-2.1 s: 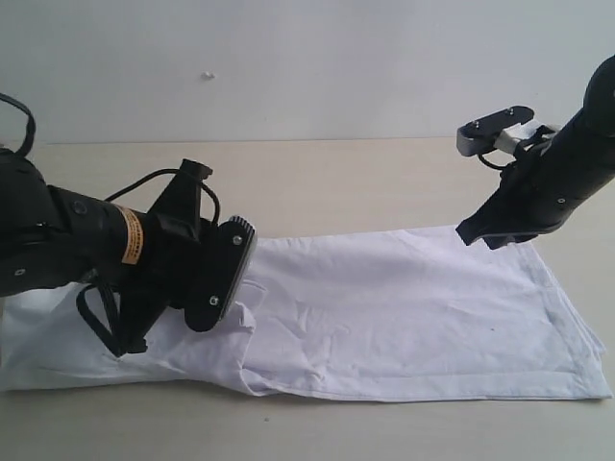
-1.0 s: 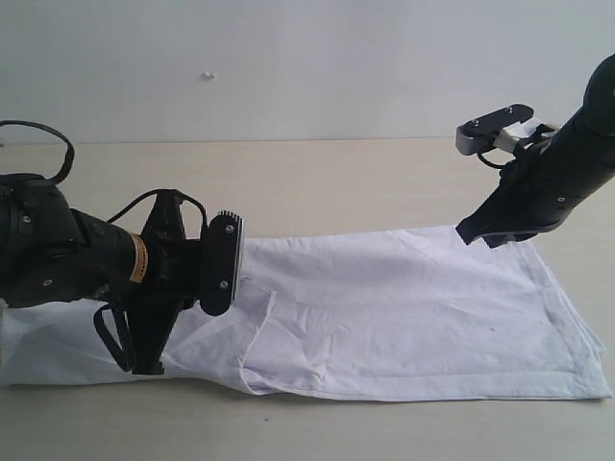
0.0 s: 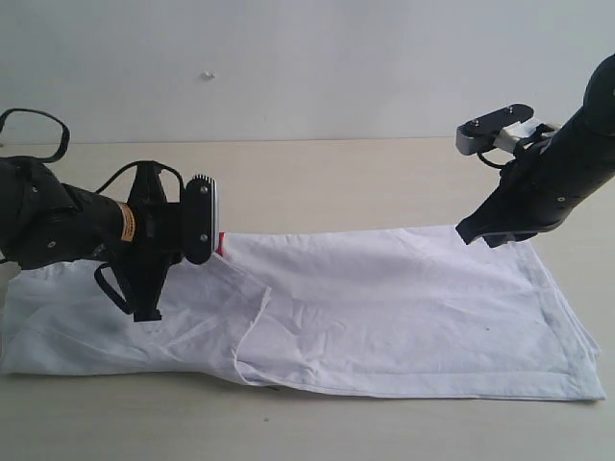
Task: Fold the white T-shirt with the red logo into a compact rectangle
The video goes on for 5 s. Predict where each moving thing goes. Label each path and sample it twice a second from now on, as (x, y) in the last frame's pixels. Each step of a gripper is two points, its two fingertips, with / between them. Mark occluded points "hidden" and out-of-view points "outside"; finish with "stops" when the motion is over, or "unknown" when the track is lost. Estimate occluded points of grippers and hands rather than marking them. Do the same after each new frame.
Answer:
robot's left gripper: (192, 249)/(192, 249) (191, 215)/(191, 216) (156, 289)/(157, 290) (122, 315)/(122, 315) (85, 357)/(85, 358) (43, 429)/(43, 430) (70, 341)/(70, 341) outside/(16, 252) outside/(46, 238) (6, 289)/(49, 278) (36, 303)/(40, 302)
robot's right gripper: (485, 242)/(486, 242) (485, 241)/(486, 241) (484, 244)/(484, 244) (469, 266)/(470, 266) (467, 252)/(468, 252) (468, 244)/(469, 244) (465, 242)/(465, 242) stops

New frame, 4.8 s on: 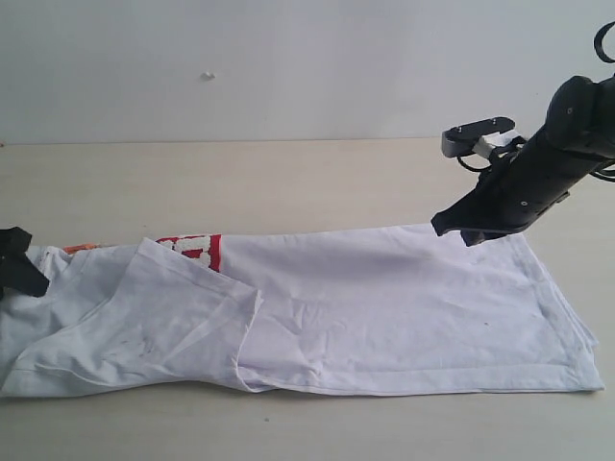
white T-shirt with red logo: (303, 313) (303, 311) (311, 303) (337, 303) (373, 311) (408, 319) (422, 322) (422, 322) (422, 319) (429, 312) (439, 302)
robot's left gripper: (23, 299)/(49, 290) (31, 284)/(35, 282) (89, 217)/(93, 216) (241, 126)/(245, 124) (429, 167)/(435, 167) (432, 161)/(503, 171) (248, 120)/(301, 140) (118, 108)/(158, 113) (120, 105)/(160, 109) (121, 98)/(161, 101) (143, 151)/(180, 157)
robot's right gripper: (464, 241)/(464, 241) (460, 242)/(460, 242) (434, 194)/(435, 194) (447, 108)/(449, 108) outside outside (511, 217)/(555, 219) (507, 317)/(549, 322) (498, 311)/(500, 312) (508, 184)/(512, 184) (494, 260)/(543, 261)

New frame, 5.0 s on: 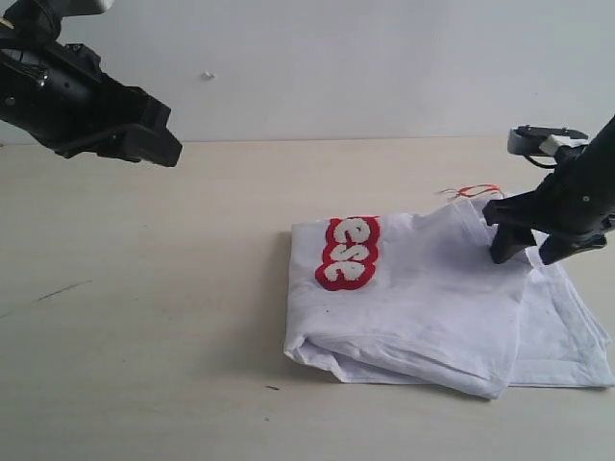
white T-shirt with red logo: (439, 302) (439, 302) (439, 303) (439, 303) (438, 303) (449, 276) (477, 252) (498, 259) (507, 276) (503, 281) (468, 281)
robot's left gripper: (143, 151)/(180, 157) (143, 146)/(181, 151) (143, 145)/(181, 150) (143, 146)/(181, 151) (144, 145)/(181, 150) (144, 144)/(181, 149) (156, 144)/(192, 149) (179, 158)/(212, 163) (180, 156)/(214, 161) (180, 157)/(214, 162) (174, 148)/(202, 157)
robot's right gripper: (494, 260)/(543, 261) (473, 229)/(517, 227) (477, 237)/(518, 233) (459, 247)/(495, 240) (467, 248)/(470, 248) (503, 173)/(506, 173) (542, 124)/(546, 124) (612, 164)/outside (597, 200)/outside (552, 300)/(553, 300) (509, 318)/(509, 318)

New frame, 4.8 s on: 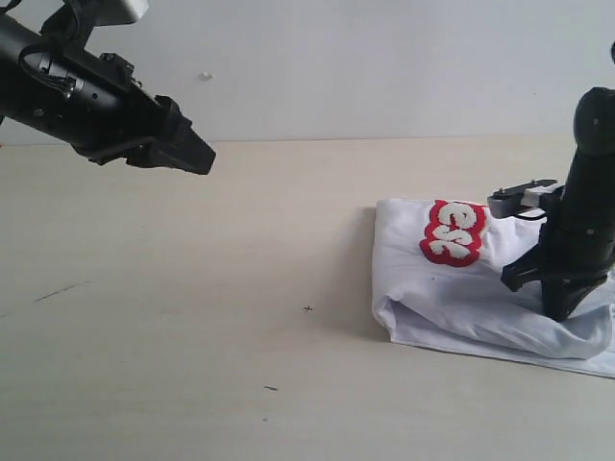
white T-shirt with red logo: (501, 281) (418, 279) (361, 290) (361, 290) (345, 277) (315, 271) (285, 274) (254, 277) (249, 292) (250, 296) (254, 297)
robot's left gripper: (181, 157)/(213, 165) (165, 137)/(168, 139) (160, 146)/(161, 146) (249, 219)/(249, 219) (202, 324)/(202, 324) (177, 229)/(178, 229) (150, 224)/(150, 225) (178, 242)/(179, 242) (183, 310)/(184, 310) (134, 228)/(134, 228) (135, 223)/(135, 223)
robot's right gripper: (546, 320)/(547, 320) (439, 318)/(439, 317) (360, 288)/(360, 287) (441, 281)/(441, 281) (464, 289)/(465, 289) (371, 254)/(372, 254) (335, 244)/(337, 243) (344, 297)/(360, 290) (356, 246)/(376, 239) (319, 317)/(361, 317) (314, 310)/(337, 311)

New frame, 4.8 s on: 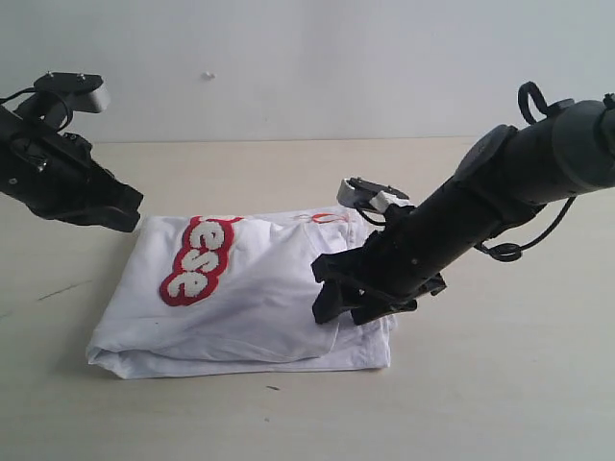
white T-shirt with red logo: (250, 296) (261, 300) (270, 304) (271, 310) (267, 317) stops
robot's left gripper: (134, 225)/(134, 225) (140, 219)/(140, 219) (202, 241)/(203, 242) (203, 353)/(203, 354) (199, 327)/(200, 327) (210, 330)/(211, 331) (238, 370)/(239, 370) (257, 369)/(257, 369) (223, 288)/(223, 288) (224, 270)/(225, 270) (143, 150)/(144, 151)
robot's right gripper: (309, 322)/(349, 325) (331, 297)/(334, 297) (371, 329)/(385, 326) (349, 272)/(381, 265) (367, 317)/(370, 317) (370, 309)/(370, 309) (350, 272)/(363, 268) (347, 222)/(357, 219) (367, 346)/(368, 346) (357, 290)/(358, 290) (390, 114)/(391, 114)

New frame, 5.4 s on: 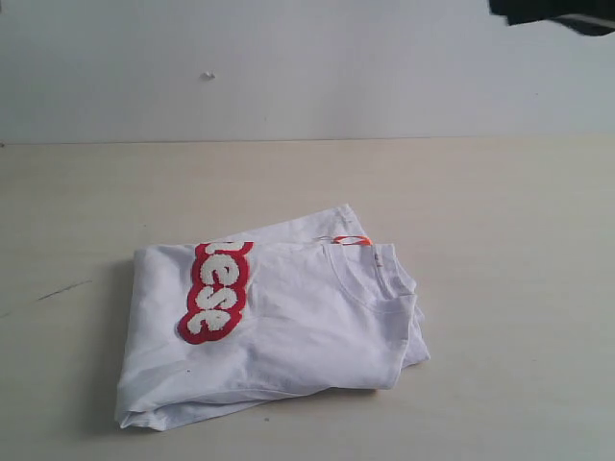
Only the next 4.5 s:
white T-shirt with red logo: (268, 319) (268, 319) (268, 319) (268, 319) (268, 319) (269, 314) (272, 295) stops
robot's left gripper: outside outside outside outside (115, 247)/(115, 247) (203, 419)/(204, 420) (209, 338)/(210, 339) (238, 252)/(239, 253) (11, 55)/(12, 55) outside

